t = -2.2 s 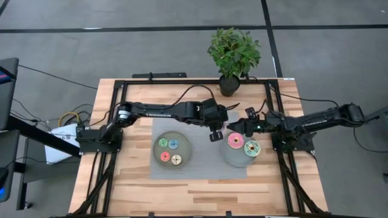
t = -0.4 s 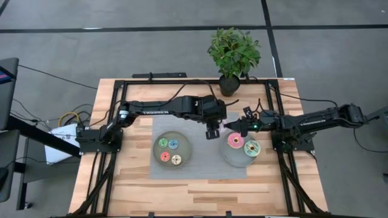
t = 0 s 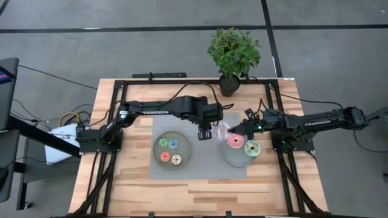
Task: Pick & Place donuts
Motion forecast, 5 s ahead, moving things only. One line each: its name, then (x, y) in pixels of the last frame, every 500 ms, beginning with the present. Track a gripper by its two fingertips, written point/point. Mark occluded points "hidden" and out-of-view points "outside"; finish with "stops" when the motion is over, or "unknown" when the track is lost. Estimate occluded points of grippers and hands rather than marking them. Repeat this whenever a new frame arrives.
large purple striped donut: (222, 131) (233, 146) (240, 156) (240, 156) (240, 156) (241, 154) (241, 150) stops
robot's left gripper: (208, 118)/(209, 124) (202, 119)/(203, 124) (204, 119)/(205, 124) (204, 119)/(205, 124) (205, 119)/(206, 124) (206, 118)/(207, 124) (205, 122)/(206, 128) (203, 131)/(204, 136) (195, 123)/(197, 129) (162, 124)/(164, 129) (151, 120)/(154, 124)
robot's right gripper: (227, 130)/(227, 129) (241, 153)/(241, 153) (244, 154)/(244, 154) (243, 154)/(243, 154) (243, 155)/(244, 154) (243, 155)/(245, 152) (241, 149)/(244, 146) (249, 142)/(253, 139) (253, 134)/(255, 129) (255, 132)/(256, 127) (255, 134)/(254, 126)

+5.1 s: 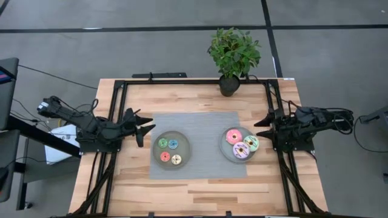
robot's left gripper: (153, 120)/(155, 124) (151, 113)/(153, 117) (147, 112)/(148, 116) (147, 113)/(149, 116) (147, 113)/(150, 117) (152, 122)/(153, 125) (154, 126)/(155, 131) stops
robot's right gripper: (255, 134)/(254, 126) (257, 137)/(254, 128) (252, 140)/(248, 131) (252, 140)/(248, 130) (247, 133)/(245, 124) (249, 138)/(246, 129) (252, 144)/(247, 135) stops

